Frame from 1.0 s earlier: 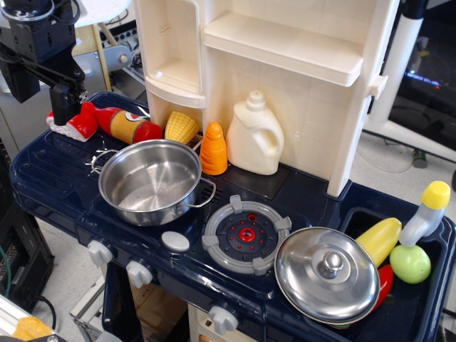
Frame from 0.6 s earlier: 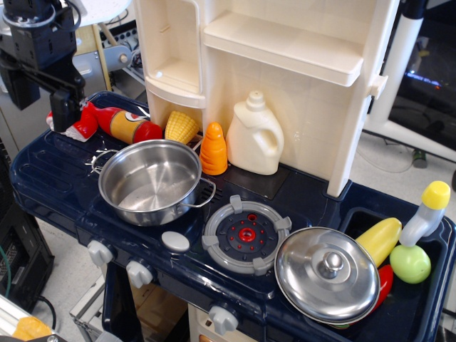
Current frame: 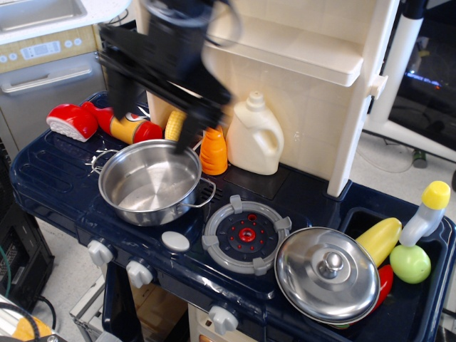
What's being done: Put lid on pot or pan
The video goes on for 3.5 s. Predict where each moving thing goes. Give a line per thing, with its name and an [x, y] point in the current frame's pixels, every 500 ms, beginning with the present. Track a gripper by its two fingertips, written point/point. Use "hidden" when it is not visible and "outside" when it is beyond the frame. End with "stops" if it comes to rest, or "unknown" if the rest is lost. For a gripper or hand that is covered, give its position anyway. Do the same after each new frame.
steel pot lid: [327, 275] [327, 275] [327, 275] [327, 275] [324, 274] [318, 267] [306, 239] [220, 165]
black robot gripper: [119, 118]/[180, 152] [216, 188]/[282, 217] [254, 218]/[318, 244] [287, 239]/[351, 261] [301, 255]/[349, 269] [308, 261]/[338, 269] [300, 234]/[328, 242] [217, 156]/[239, 165]

